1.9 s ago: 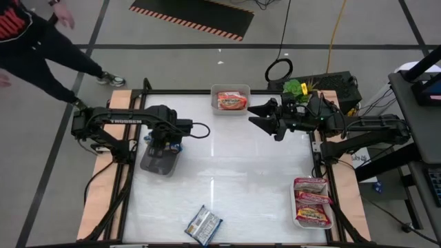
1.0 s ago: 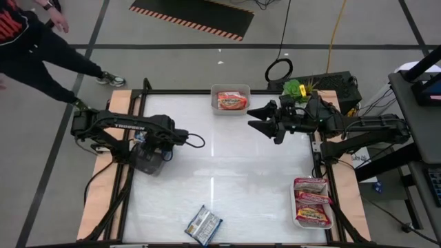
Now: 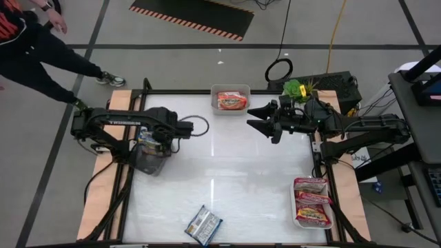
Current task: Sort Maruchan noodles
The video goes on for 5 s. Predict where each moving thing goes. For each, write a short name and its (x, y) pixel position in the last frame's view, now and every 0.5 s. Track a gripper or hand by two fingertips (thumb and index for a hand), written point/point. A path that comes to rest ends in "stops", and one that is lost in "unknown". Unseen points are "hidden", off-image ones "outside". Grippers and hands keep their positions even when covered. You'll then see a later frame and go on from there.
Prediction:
black mat with orange striped edges: hidden hidden hidden hidden hidden (149, 112) (117, 87) (107, 72) (131, 52) (162, 40) (192, 41)
hand on the left: (1, 85)/(4, 89) (27, 74)/(29, 81) (71, 86)/(72, 92) (99, 104)/(96, 110) (100, 104)/(97, 110) (97, 94)/(90, 101) (70, 55)/(61, 61) (63, 25)/(51, 30) outside outside outside
hand on the right: (58, 30)/(65, 33) (48, 32)/(55, 34) (54, 37)/(70, 41) outside outside (56, 37)/(68, 41) (42, 28)/(53, 30) outside outside outside outside
robot's left gripper: (158, 134)/(160, 146) (181, 152)/(187, 160) (177, 154)/(179, 157) (173, 142)/(176, 144) (163, 129)/(165, 132) (156, 131)/(158, 133) (154, 136)/(157, 138) (147, 162)/(150, 163) (156, 163)/(166, 167) (160, 166)/(172, 169) (159, 164)/(172, 167)
robot's right gripper: (247, 120)/(248, 112) (247, 114)/(249, 106) (247, 116)/(249, 108) (247, 126)/(248, 118) (247, 131)/(248, 122) (246, 129)/(248, 120) (246, 116)/(249, 108) (244, 117)/(248, 109) (240, 119)/(244, 112) (240, 128)/(242, 121) (241, 133)/(241, 126)

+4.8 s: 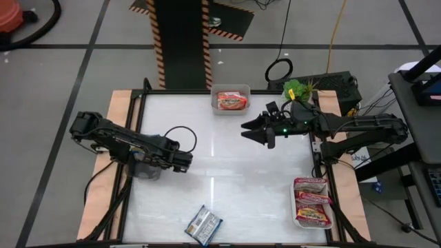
dark gray plastic bin: (148, 158) (148, 158) (150, 158) (163, 160) (171, 159) (175, 159) (170, 164) (168, 166) (174, 161) (181, 154) (181, 154)
stack of blue noodle packets: (147, 148) (147, 148) (148, 148) (160, 150) (167, 150) (171, 149) (165, 154) (163, 157) (170, 152) (180, 145) (180, 145)
black mat with orange striped edges: (181, 40) (213, 42) (238, 42) (289, 34) (339, 29) (388, 27) (424, 39) hidden hidden hidden hidden
robot's left gripper: (161, 165)/(174, 168) (154, 160)/(167, 163) (161, 163)/(173, 166) (178, 161)/(190, 163) (192, 160)/(202, 163) (188, 170)/(197, 171) (187, 178)/(192, 179) (188, 177)/(188, 178) (192, 175)/(192, 177) (191, 174)/(191, 175) (190, 169)/(195, 178)

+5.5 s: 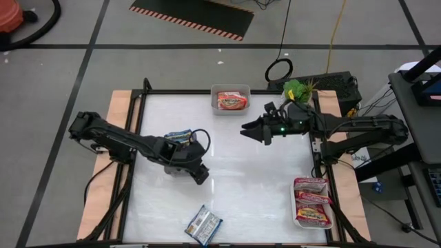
blue Maruchan noodle packet: (204, 225) (204, 225) (204, 225) (204, 225) (204, 225) (204, 225) (204, 225) (204, 225) (208, 224) (220, 219) (249, 206)
robot's left gripper: (202, 163)/(208, 171) (201, 171)/(207, 181) (197, 197)/(204, 205) (185, 233)/(193, 242) (184, 231)/(192, 239) (185, 225)/(188, 237) (183, 230)/(186, 242) (186, 226)/(189, 238) (193, 229)/(194, 233) (205, 230)/(205, 230) (244, 222)/(245, 222)
robot's right gripper: (240, 131)/(242, 126) (242, 147)/(242, 141) (249, 172)/(246, 164) (262, 195)/(256, 186) (260, 193)/(255, 182) (262, 197)/(257, 186) (269, 207)/(263, 196) (271, 209)/(264, 198) (276, 208)/(268, 197) (280, 201)/(272, 190) (284, 202)/(273, 189)

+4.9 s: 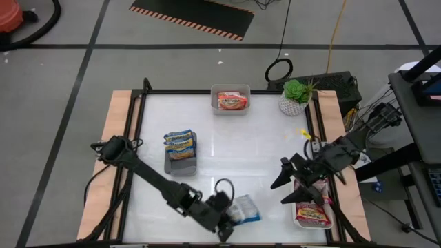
blue Maruchan noodle packet: (242, 210) (279, 192) (283, 185) (284, 188) (284, 190) (287, 189) (282, 192) (275, 196) (275, 195) (278, 192) (278, 192)
robot's left gripper: (235, 224)/(235, 224) (270, 206)/(270, 206) (274, 197)/(274, 197) (273, 197)/(273, 197) (271, 200)/(271, 201) (266, 177)/(262, 183) (248, 146)/(252, 152) (253, 155)/(257, 165) (250, 161)/(254, 173) (262, 175)/(265, 192) (266, 174)/(271, 193)
robot's right gripper: (281, 200)/(271, 188) (301, 196)/(289, 175) (304, 188)/(295, 167) (296, 193)/(288, 173) (290, 191)/(288, 184) (294, 193)/(290, 184) (287, 199)/(284, 193) (277, 205)/(276, 199) (283, 198)/(282, 192) (282, 194)/(282, 189) (282, 195)/(281, 189)

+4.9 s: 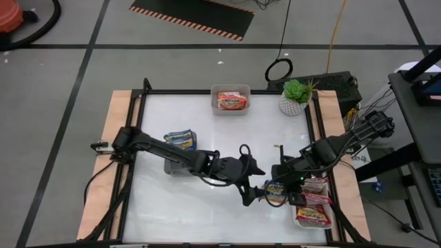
blue Maruchan noodle packet: (278, 192) (277, 191) (276, 190) (276, 189) (284, 185) (291, 173) (288, 144) (279, 121) (278, 118) (282, 121) (282, 121)
robot's left gripper: (266, 174)/(270, 193) (266, 174)/(271, 192) (268, 181)/(270, 188) (270, 182)/(272, 188) (277, 179)/(279, 185) (282, 173)/(283, 179) (279, 138)/(280, 143) (266, 121)/(267, 127) (263, 119)/(264, 125) (270, 122)/(272, 128) (270, 122)/(272, 129)
robot's right gripper: (282, 194)/(281, 189) (279, 196)/(278, 190) (278, 193)/(277, 187) (279, 193)/(278, 185) (293, 179)/(291, 167) (305, 147)/(302, 137) (311, 134)/(304, 124) (301, 128)/(293, 118) (294, 134)/(285, 122) (286, 127)/(283, 114) (286, 124)/(285, 119)

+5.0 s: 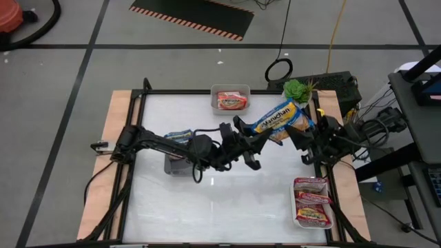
blue Maruchan noodle packet: (282, 121) (280, 131) (273, 149) (271, 152) (266, 157) (260, 161) (260, 162) (254, 161) (246, 159) (216, 154) (193, 150)
robot's left gripper: (270, 122)/(272, 129) (254, 113)/(260, 124) (257, 131)/(260, 140) (253, 144)/(258, 155) (255, 150)/(260, 161) (254, 160)/(259, 172) (254, 162)/(257, 168) (255, 161)/(258, 167) (239, 159)/(241, 164) (194, 152)/(195, 159) (182, 143)/(182, 150)
robot's right gripper: (286, 124)/(285, 119) (286, 131)/(284, 125) (275, 152)/(272, 146) (275, 152)/(272, 146) (264, 158)/(262, 153) (259, 162)/(257, 156) (260, 161)/(258, 156) (264, 158)/(260, 151) (271, 154)/(268, 145) (276, 152)/(271, 142) (276, 151)/(271, 143)

